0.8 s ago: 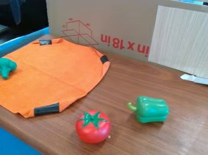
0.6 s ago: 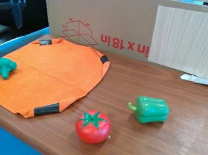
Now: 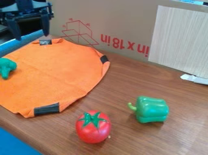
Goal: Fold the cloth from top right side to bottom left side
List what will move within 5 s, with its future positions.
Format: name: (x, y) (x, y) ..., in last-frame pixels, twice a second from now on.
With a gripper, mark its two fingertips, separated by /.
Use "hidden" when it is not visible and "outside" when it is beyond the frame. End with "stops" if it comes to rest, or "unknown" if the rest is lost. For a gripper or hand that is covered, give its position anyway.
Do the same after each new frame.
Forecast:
orange cloth: (49, 75) (49, 75) (49, 75) (49, 75) (49, 75) (49, 75) (49, 75) (47, 76) (45, 76) (39, 78) (36, 78)
black robot gripper: (19, 40)/(46, 36) (47, 44)/(71, 39) (67, 51)/(89, 47) (87, 58)/(107, 55) (94, 62)/(114, 59) (97, 64)/(116, 61) (94, 62)/(111, 60) (88, 55)/(100, 54) (81, 49)/(89, 47) (63, 42)/(69, 41) (42, 41)/(48, 40)

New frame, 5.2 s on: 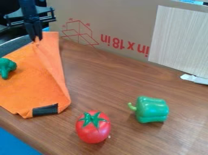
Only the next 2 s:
orange cloth: (35, 77) (31, 74) (24, 70) (19, 75) (18, 76)
black robot gripper: (34, 41)/(41, 40) (16, 40)/(22, 38) (2, 39)/(9, 38) outside outside

